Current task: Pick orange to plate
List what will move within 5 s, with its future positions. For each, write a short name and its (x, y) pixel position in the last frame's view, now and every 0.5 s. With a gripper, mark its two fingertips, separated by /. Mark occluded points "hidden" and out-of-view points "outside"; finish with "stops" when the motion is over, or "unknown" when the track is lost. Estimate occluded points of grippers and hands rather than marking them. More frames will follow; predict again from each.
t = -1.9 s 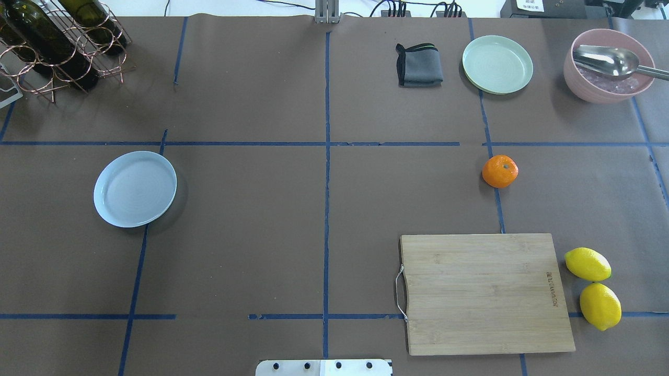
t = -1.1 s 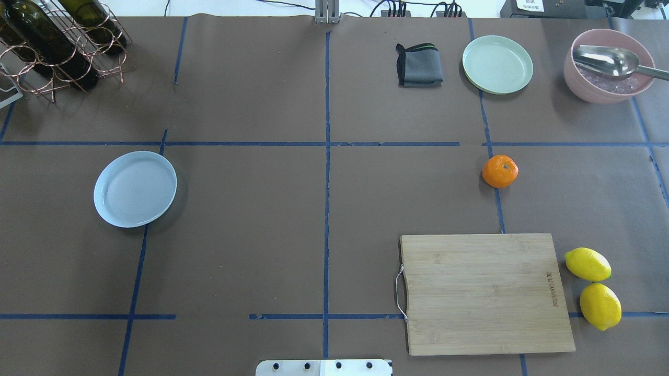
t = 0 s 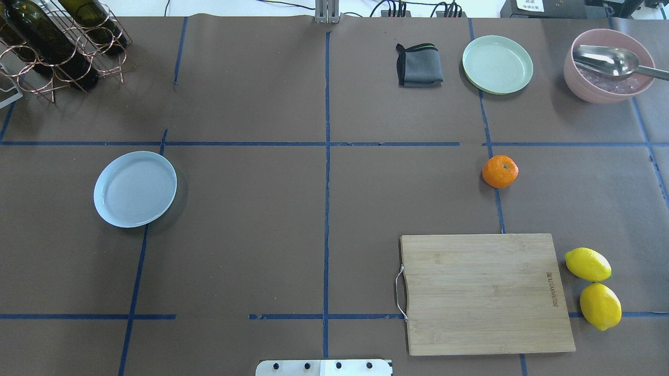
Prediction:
light blue plate: (135, 189) (135, 189) (135, 189) (135, 189) (142, 182) (175, 172) (251, 145) (300, 168) (322, 183) stops
robot's left gripper: outside (38, 165)/(66, 162) (85, 179)/(110, 174) (93, 185)/(114, 181) (107, 184)/(108, 184) (136, 171)/(137, 171) (207, 147)/(208, 146) (272, 169)/(273, 169) (284, 186)/(285, 185) (268, 185)/(293, 182) (194, 147)/(233, 152)

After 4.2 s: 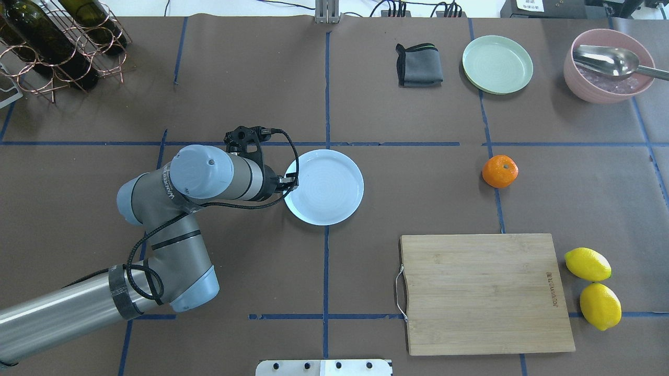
orange: (500, 171) (500, 171) (500, 171) (500, 171) (500, 171) (500, 171) (500, 171) (500, 171) (494, 169) (465, 164) (381, 164)
robot's left gripper: (283, 187)/(287, 186) (242, 172)/(278, 172) (121, 118)/(162, 131) outside outside outside stops
robot's right gripper: outside outside outside outside (618, 121)/(648, 107) (520, 142)/(554, 130) (491, 162)/(525, 150) (487, 174)/(520, 161) (482, 179)/(514, 166) (452, 166)/(478, 156) (363, 163)/(393, 157)

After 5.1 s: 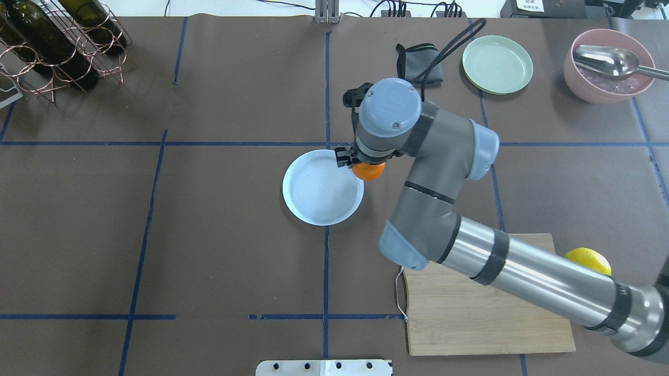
orange: (368, 164) (329, 178) (324, 182) stops
robot's right gripper: (351, 164)/(381, 159) (311, 177)/(341, 173) (309, 183)/(339, 179) (304, 175)/(341, 171) (349, 122)/(389, 115) (481, 77)/(519, 61) (627, 87)/(664, 69) outside outside stops

